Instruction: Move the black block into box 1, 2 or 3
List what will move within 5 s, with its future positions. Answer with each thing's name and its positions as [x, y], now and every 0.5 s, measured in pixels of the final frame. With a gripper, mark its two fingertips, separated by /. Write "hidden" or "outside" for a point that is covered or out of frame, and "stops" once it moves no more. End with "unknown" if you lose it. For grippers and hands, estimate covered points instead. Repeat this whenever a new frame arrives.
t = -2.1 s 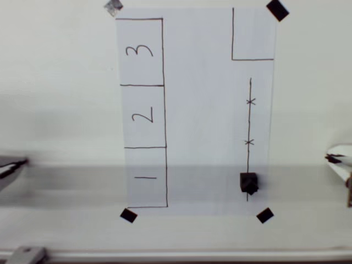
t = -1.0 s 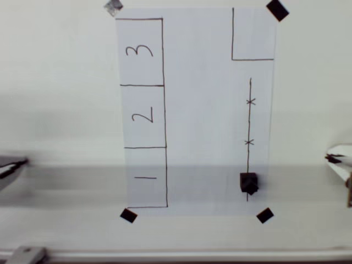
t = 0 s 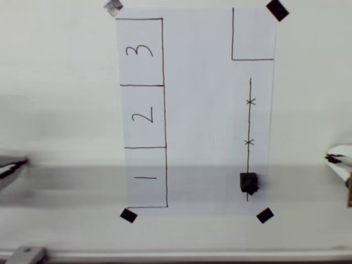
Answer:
gripper: [328, 153]/[328, 153] [328, 153]/[328, 153] [328, 153]/[328, 153] [328, 153]/[328, 153] [334, 153]/[334, 158] [319, 163]/[319, 170] [282, 171]/[281, 187] [269, 185]/[271, 209] [265, 194]/[269, 220] [250, 194]/[255, 223] [244, 192]/[249, 218]

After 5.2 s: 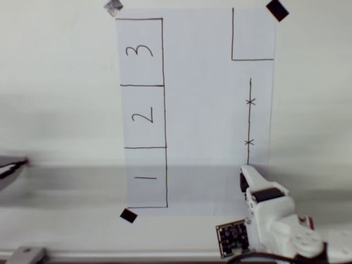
black block: [249, 183] [241, 187] [233, 190] [201, 188] [178, 172] [166, 122] [158, 96] [150, 70] [144, 50] [146, 49] [144, 46]
gripper: [246, 190]/[249, 212] [247, 189]/[249, 199] [228, 191]/[229, 202] [197, 188]/[198, 199] [175, 170]/[176, 181] [164, 119]/[162, 131] [159, 65]/[155, 78] [142, 57]/[138, 69] [145, 52]/[141, 64] [143, 51]/[140, 63] [143, 51]/[135, 76]

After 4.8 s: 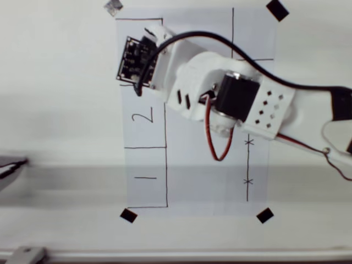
gripper: [144, 51]/[137, 73] [146, 52]/[135, 84] [146, 61]/[134, 96] [150, 85]/[148, 92] [175, 133]/[175, 133] [246, 186]/[246, 186] [301, 193]/[301, 193] [299, 173]/[299, 173] [299, 162]/[299, 162] [328, 156]/[328, 156] [328, 156]/[328, 156]

